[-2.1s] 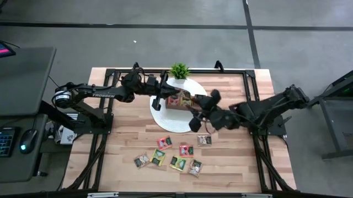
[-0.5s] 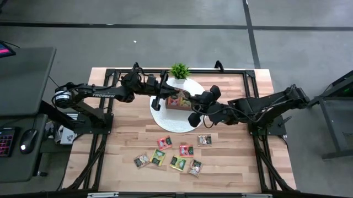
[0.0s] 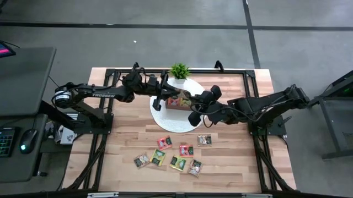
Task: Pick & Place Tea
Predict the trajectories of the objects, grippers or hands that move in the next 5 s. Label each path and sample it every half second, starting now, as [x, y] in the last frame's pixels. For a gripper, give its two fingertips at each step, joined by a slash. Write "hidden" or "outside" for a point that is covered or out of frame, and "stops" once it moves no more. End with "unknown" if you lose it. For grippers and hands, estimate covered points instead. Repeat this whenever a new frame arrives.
robot's left gripper: [180, 90]/[180, 92] [179, 85]/[178, 90] [174, 87]/[172, 91] [174, 90]/[172, 94] [174, 91]/[172, 95] [175, 91]/[173, 94] [178, 110]/[176, 114] [185, 133]/[183, 137] [199, 135]/[198, 138] stops
robot's right gripper: [189, 98]/[189, 98] [197, 104]/[197, 104] [205, 97]/[205, 97] [205, 97]/[205, 97] [207, 98]/[207, 98] [207, 99]/[207, 96] [211, 100]/[213, 97] [214, 121]/[216, 119] [213, 130]/[214, 128] stops

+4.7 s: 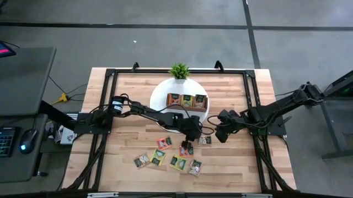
brown tea bag: [205, 140] [205, 140] [205, 141] [205, 140] [205, 140] [205, 140] [205, 140] [205, 142] [208, 137] [208, 120] [202, 101]
robot's left gripper: [200, 134]/[199, 138] [201, 133]/[200, 137] [200, 135]/[199, 138] [200, 132]/[199, 135] [199, 132]/[198, 135] [199, 132]/[198, 135] [199, 132]/[198, 136] [198, 134]/[197, 137] [197, 120]/[195, 124] [184, 114]/[182, 118] [170, 111]/[170, 115]
robot's right gripper: [215, 129]/[216, 127] [215, 130]/[217, 129] [215, 131]/[217, 130] [212, 142]/[216, 141] [208, 144]/[214, 143] [206, 143]/[211, 142] [209, 142]/[209, 142] [211, 144]/[211, 144] [214, 142]/[214, 142] [216, 119]/[216, 119] [211, 97]/[211, 97]

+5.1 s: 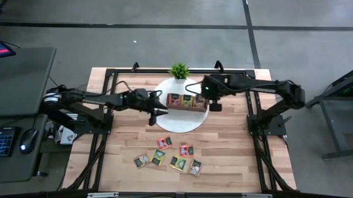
robot's left gripper: [168, 109]/[168, 113] [164, 106]/[164, 110] [164, 106]/[164, 110] [164, 106]/[164, 110] [164, 107]/[164, 111] [164, 107]/[164, 111] [164, 107]/[164, 111] [164, 107]/[164, 111] [164, 108]/[164, 111] [163, 110]/[163, 114] [164, 124]/[163, 128]
robot's right gripper: [209, 95]/[209, 95] [204, 95]/[204, 95] [204, 95]/[204, 95] [204, 95]/[203, 95] [203, 98]/[203, 98] [204, 97]/[204, 97] [205, 98]/[205, 98] [205, 99]/[205, 99] [205, 99]/[205, 94] [207, 102]/[208, 97] [209, 119]/[210, 115]

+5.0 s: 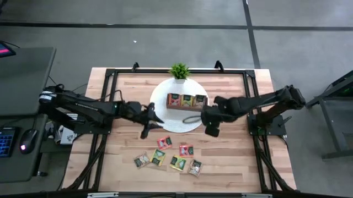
robot's left gripper: [164, 124]/[163, 128] [174, 145]/[173, 149] [189, 162]/[188, 167] [196, 169]/[196, 173] [194, 168]/[194, 172] [192, 165]/[192, 169] [191, 164]/[191, 168] [191, 163]/[191, 167] [192, 163]/[192, 167] [192, 163]/[192, 168] [193, 166]/[192, 171]
robot's right gripper: [209, 119]/[210, 115] [211, 138]/[212, 133] [213, 152]/[213, 147] [214, 149]/[214, 144] [214, 148]/[214, 143] [214, 154]/[214, 150] [210, 158]/[212, 155] [205, 162]/[207, 159] [201, 165]/[203, 163] [202, 164]/[202, 163] [204, 162]/[204, 162]

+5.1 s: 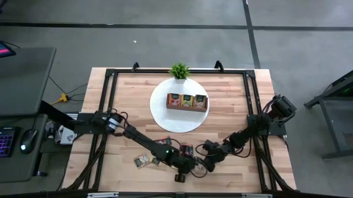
brown tea bag: [197, 166] [200, 165] [204, 162] [202, 134] [200, 107] [199, 101] stops
robot's left gripper: [191, 165]/[190, 169] [185, 146]/[185, 151] [164, 137]/[165, 141] [150, 126]/[151, 131] [145, 122]/[145, 126] [145, 119]/[145, 123] [145, 119]/[145, 123] [145, 119]/[145, 123] [145, 120]/[146, 124] [152, 130]/[152, 134] [170, 144]/[169, 148]
robot's right gripper: [204, 162]/[204, 162] [206, 161]/[206, 161] [209, 158]/[209, 158] [209, 126]/[209, 126] [205, 100]/[205, 100] [202, 98]/[202, 98] [202, 101]/[202, 101] [203, 100]/[204, 98] [205, 104]/[206, 98] [210, 108]/[212, 102] [210, 118]/[214, 113]

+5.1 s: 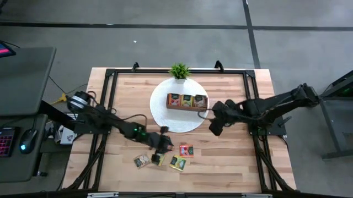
red tea bag: [186, 151] [186, 151] [186, 151] [186, 151] [186, 151] [188, 151] [188, 151] [187, 151] [187, 152] [187, 151] [191, 141]
robot's left gripper: [174, 146]/[172, 151] [180, 151]/[179, 155] [182, 146]/[181, 150] [183, 146]/[182, 150] [183, 147]/[182, 150] [183, 147]/[182, 151] [182, 147]/[181, 151] [182, 147]/[181, 151] [182, 147]/[181, 151] [181, 148]/[180, 152] [179, 133]/[177, 138]
robot's right gripper: [210, 120]/[214, 115] [205, 133]/[211, 130] [200, 138]/[206, 136] [201, 138]/[207, 136] [201, 138]/[207, 136] [198, 143]/[204, 142] [193, 149]/[199, 149] [188, 152]/[194, 152] [193, 152]/[193, 152] [195, 152]/[195, 152] [196, 149]/[196, 149]

